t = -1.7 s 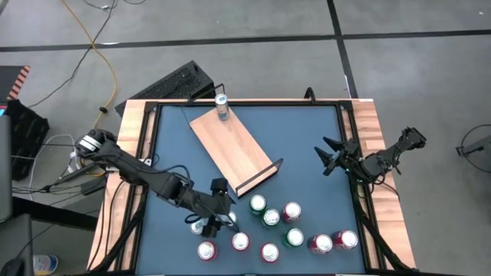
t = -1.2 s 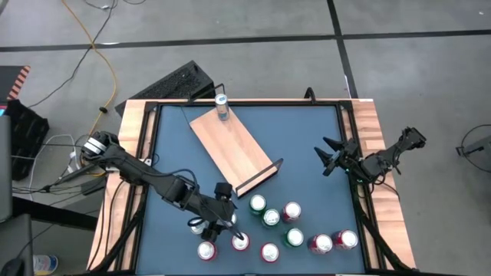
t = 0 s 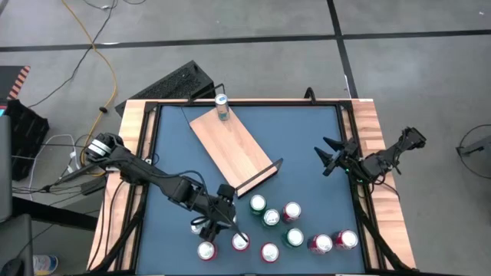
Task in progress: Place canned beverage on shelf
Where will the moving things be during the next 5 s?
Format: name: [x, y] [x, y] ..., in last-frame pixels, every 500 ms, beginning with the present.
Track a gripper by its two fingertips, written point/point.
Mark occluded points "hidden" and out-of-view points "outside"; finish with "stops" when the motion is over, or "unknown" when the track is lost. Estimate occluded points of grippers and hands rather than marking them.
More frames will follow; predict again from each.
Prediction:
slim silver and blue can: [229, 218] hidden hidden hidden hidden [215, 137] stops
robot's left gripper: [236, 212]/[230, 227] [235, 212]/[230, 225] [226, 202]/[220, 214] [222, 169]/[219, 182] [221, 130]/[218, 143] [217, 130]/[214, 141] [218, 132]/[214, 143] [217, 129]/[214, 143] [218, 121]/[216, 138] [211, 105]/[222, 118] [205, 115]/[221, 122]

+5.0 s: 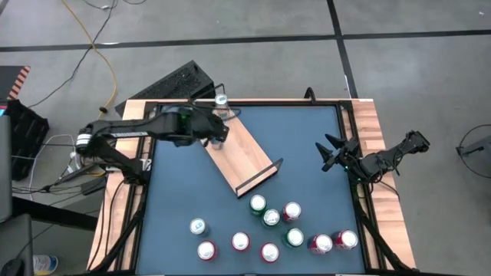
robot's left gripper: [205, 115]/[221, 122] [209, 127]/[225, 133] [210, 129]/[226, 135] [209, 131]/[224, 137] [210, 137]/[223, 142] [214, 139]/[218, 141] [208, 136]/[219, 142] [214, 120]/[230, 132] [216, 125]/[232, 137] [210, 120]/[227, 130] [213, 124]/[229, 133]

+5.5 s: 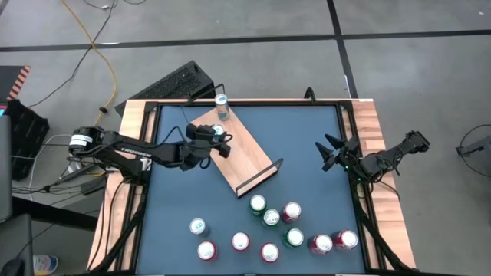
slim silver and blue can: [218, 136] [219, 136] [214, 130] [208, 124] [206, 122] [209, 122] stops
robot's left gripper: [217, 126]/[227, 132] [218, 126]/[226, 133] [215, 117]/[219, 127] [210, 112]/[212, 122] [209, 110]/[209, 120] [213, 109]/[213, 119] [212, 107]/[213, 119] [208, 100]/[211, 112] [196, 104]/[203, 113] [201, 121]/[201, 121] [203, 121]/[203, 121]

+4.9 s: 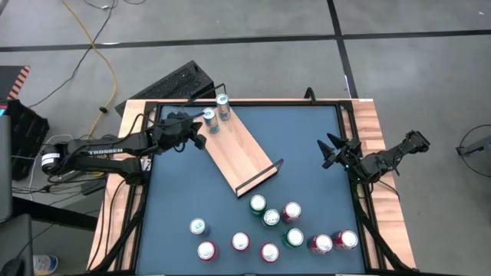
robot's left gripper: [203, 122]/[203, 122] [203, 116]/[203, 116] [203, 114]/[203, 114] [207, 119]/[207, 119] [209, 120]/[209, 120] [207, 117]/[207, 117] [210, 120]/[210, 120] [207, 115]/[207, 115] [206, 113]/[206, 113] [211, 117]/[211, 117] [207, 112]/[207, 112]

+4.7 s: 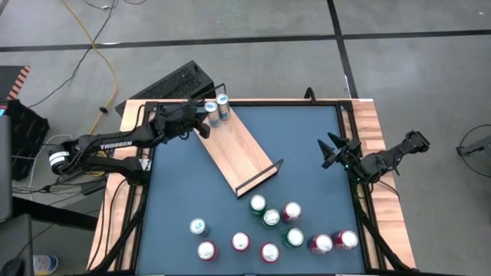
robot's left gripper: [208, 113]/[208, 113] [207, 112]/[207, 112] [211, 124]/[211, 124] [211, 151]/[210, 153] [212, 183]/[208, 194] [210, 209]/[206, 222] [206, 221]/[199, 234] [205, 215]/[194, 230] [205, 216]/[193, 232] [208, 218]/[195, 234] [207, 219]/[194, 235]

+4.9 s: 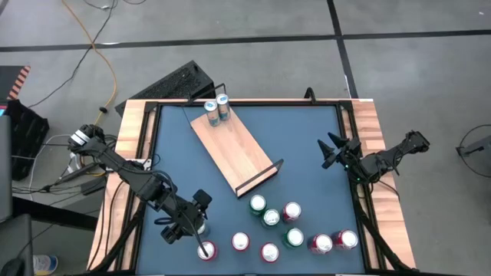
slim silver and blue can: [200, 228] [200, 228] [201, 227] [202, 226] [202, 218] [200, 203] [203, 190] [212, 172] [220, 161] [224, 159] [229, 159]
robot's left gripper: [207, 219]/[194, 235] [208, 220]/[196, 235] [208, 220]/[195, 235] [209, 220]/[199, 231] [208, 213]/[200, 224] [202, 196]/[194, 206] [206, 184]/[198, 194] [215, 161]/[209, 174] [225, 151]/[219, 163] [228, 150]/[222, 162] [230, 145]/[224, 159]

